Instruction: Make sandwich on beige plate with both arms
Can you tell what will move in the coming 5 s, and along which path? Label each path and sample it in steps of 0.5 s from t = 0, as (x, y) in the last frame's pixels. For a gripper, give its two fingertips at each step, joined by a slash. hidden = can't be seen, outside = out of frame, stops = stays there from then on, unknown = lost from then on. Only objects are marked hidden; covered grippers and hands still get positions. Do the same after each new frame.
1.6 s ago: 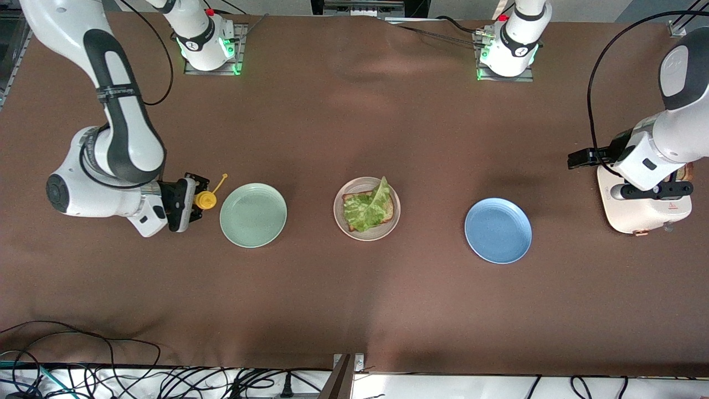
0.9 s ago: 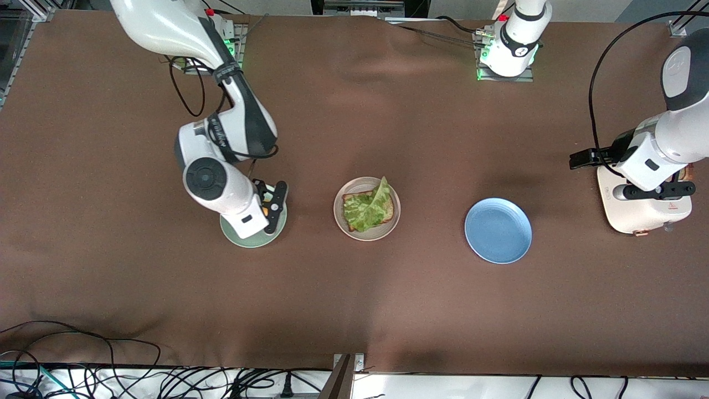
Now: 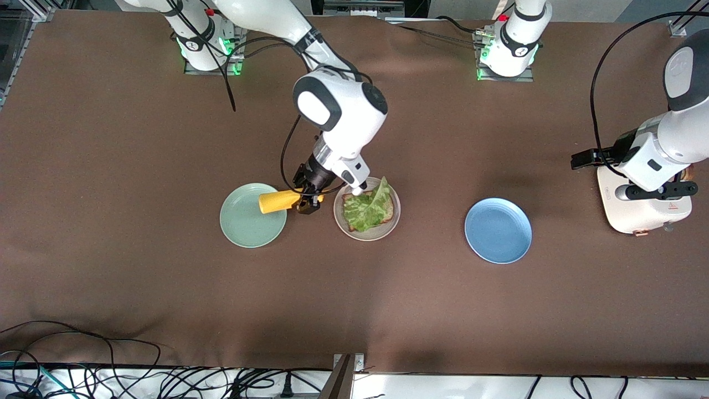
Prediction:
yellow mustard bottle: (282, 201) (286, 195) (289, 190) (285, 190) (281, 192) (263, 191) (209, 188) (184, 194) (193, 198) stops
robot's left gripper: (573, 164)/(612, 162) (574, 165)/(612, 162) (573, 165)/(612, 162) (574, 165)/(612, 162) (582, 165)/(622, 162) (586, 165)/(626, 163) (631, 161)/(670, 162) (674, 158)/outside (676, 163)/outside (672, 165)/(703, 168) (680, 167)/(686, 168)
robot's right gripper: (293, 210)/(292, 207) (311, 196)/(309, 193) (305, 198)/(304, 195) (295, 200)/(295, 197) (293, 201)/(294, 197) (260, 197)/(260, 193) (211, 193)/(210, 189) (195, 197)/(194, 193) (206, 198)/(205, 195) (205, 208)/(200, 191) (182, 216)/(177, 188)

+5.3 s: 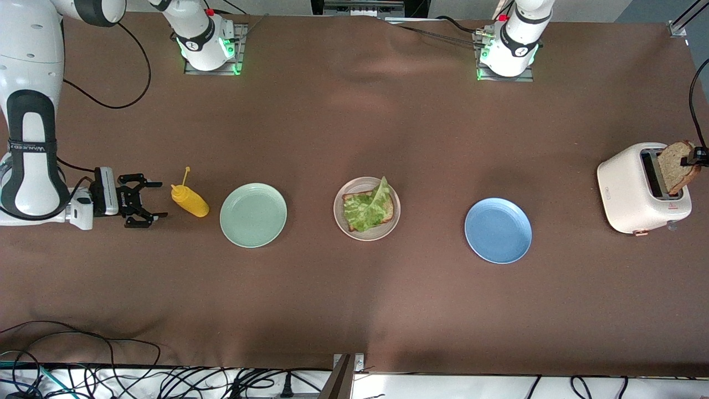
toasted bread slice: (678, 166) (657, 167) (583, 186) (511, 211) (448, 231) (404, 230) (385, 221) (371, 213) (363, 209) stops
robot's left gripper: (684, 161)/(689, 162) (680, 158)/(683, 159) (597, 179)/(600, 180) (526, 205)/(528, 204) (457, 228)/(459, 228) (413, 224)/(416, 224) (384, 217)/(387, 216) (377, 209)/(380, 209) (370, 205)/(372, 204) stops
robot's right gripper: (165, 213)/(160, 185) (139, 210)/(139, 178) (133, 206)/(140, 175) (128, 202)/(147, 178) (102, 184)/(137, 170) (69, 166)/(110, 161) (57, 161)/(100, 157) (53, 161)/(96, 157) (53, 161)/(96, 157) (39, 160)/(84, 158) (23, 161)/(70, 159)

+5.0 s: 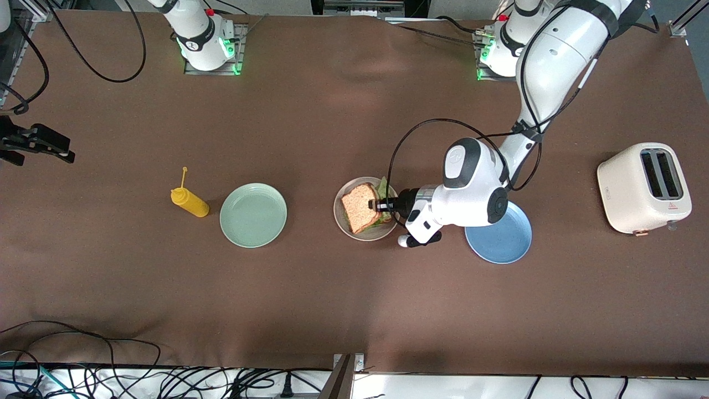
robot's left gripper: (369, 204)/(371, 203) (371, 211)/(385, 208) (390, 226)/(412, 219) (433, 238)/(457, 232) (505, 225)/(534, 217) (559, 198)/(591, 191) (578, 160)/(618, 154) (580, 143)/(621, 137) (579, 140)/(619, 134) stops
robot's right gripper: (24, 161)/(71, 159) (32, 155)/(78, 152) (34, 155)/(79, 152) (34, 154)/(80, 151) (38, 148)/(83, 145) stops

